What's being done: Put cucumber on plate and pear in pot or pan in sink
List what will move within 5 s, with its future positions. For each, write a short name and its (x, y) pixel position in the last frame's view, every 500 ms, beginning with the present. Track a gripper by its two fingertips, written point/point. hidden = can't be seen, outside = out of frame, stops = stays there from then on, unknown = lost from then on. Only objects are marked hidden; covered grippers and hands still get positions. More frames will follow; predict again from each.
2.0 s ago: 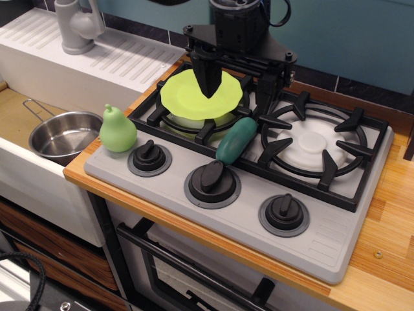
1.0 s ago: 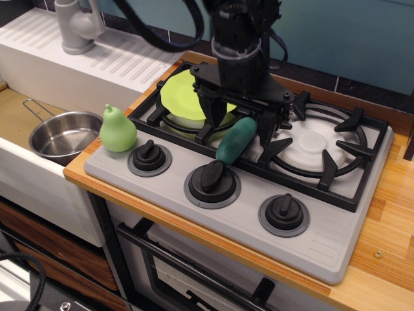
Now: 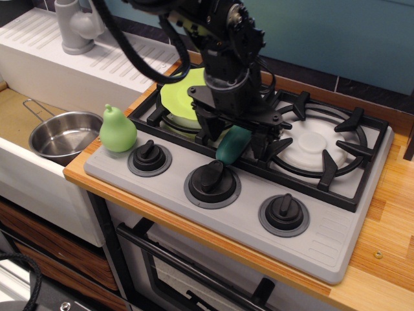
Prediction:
dark green toy cucumber: (236, 141) (235, 140) (229, 137) (234, 133) (234, 95) (214, 70) (197, 60) (198, 73) (199, 91) stops
black robot gripper: (213, 141)/(258, 159) (213, 143)/(252, 158) (214, 145)/(241, 155) (216, 139)/(246, 152) (214, 100)/(245, 113) (199, 75)/(224, 86) (184, 64)/(208, 76) (184, 75)/(214, 88) (186, 89)/(225, 106) (177, 74)/(217, 91) (171, 65)/(212, 82)

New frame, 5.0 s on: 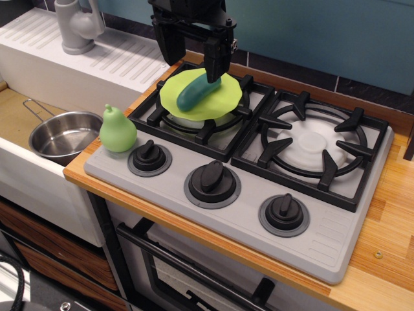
light green toy pear: (118, 131) (118, 131) (118, 131) (118, 131) (118, 131) (118, 131) (118, 131) (118, 131) (119, 131) (117, 131) (113, 123)
black robot gripper: (171, 65)/(212, 82) (142, 78)/(183, 98) (102, 86)/(146, 107) (85, 75)/(127, 98) (74, 87)/(116, 107) (87, 104)/(129, 123) (99, 122)/(139, 141) (97, 126)/(130, 142) (102, 127)/(122, 137) (96, 128)/(116, 137) (90, 119)/(110, 128)

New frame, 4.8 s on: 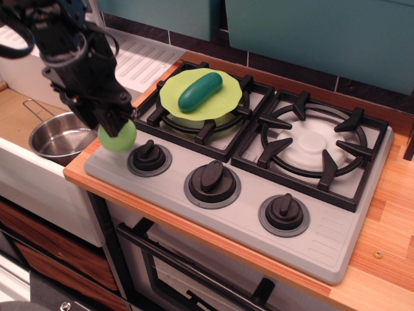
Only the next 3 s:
light green toy pear: (116, 131) (107, 109) (94, 80) (77, 94) (66, 111) (69, 127) (81, 124)
black robot gripper: (93, 128)/(113, 137) (84, 104)/(103, 113) (71, 75)/(87, 84) (54, 90)/(69, 98) (40, 103)/(56, 111) (30, 109)/(51, 120) (27, 96)/(57, 109)

